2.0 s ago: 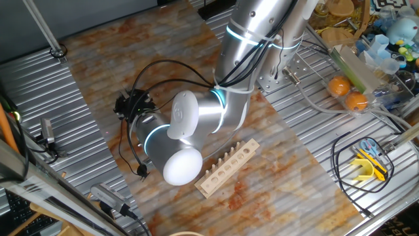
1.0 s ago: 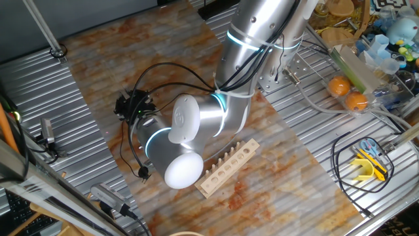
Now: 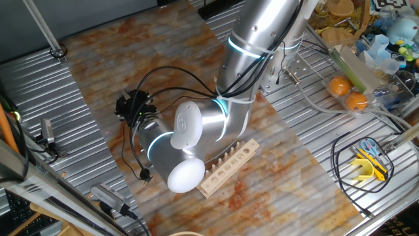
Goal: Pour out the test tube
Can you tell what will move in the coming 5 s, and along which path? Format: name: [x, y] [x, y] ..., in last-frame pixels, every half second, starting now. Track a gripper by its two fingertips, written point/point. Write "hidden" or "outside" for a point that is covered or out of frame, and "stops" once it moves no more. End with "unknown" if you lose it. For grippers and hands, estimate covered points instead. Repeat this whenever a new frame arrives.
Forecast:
gripper: [125, 91]/[121, 93] [125, 91]/[121, 93] [125, 91]/[121, 93] [125, 91]/[121, 93] [124, 89]/[120, 91] [123, 87]/[119, 89] [122, 85]/[119, 86] [122, 83]/[118, 85] [123, 81]/[119, 83] [123, 80]/[119, 81] [125, 78]/[121, 79]

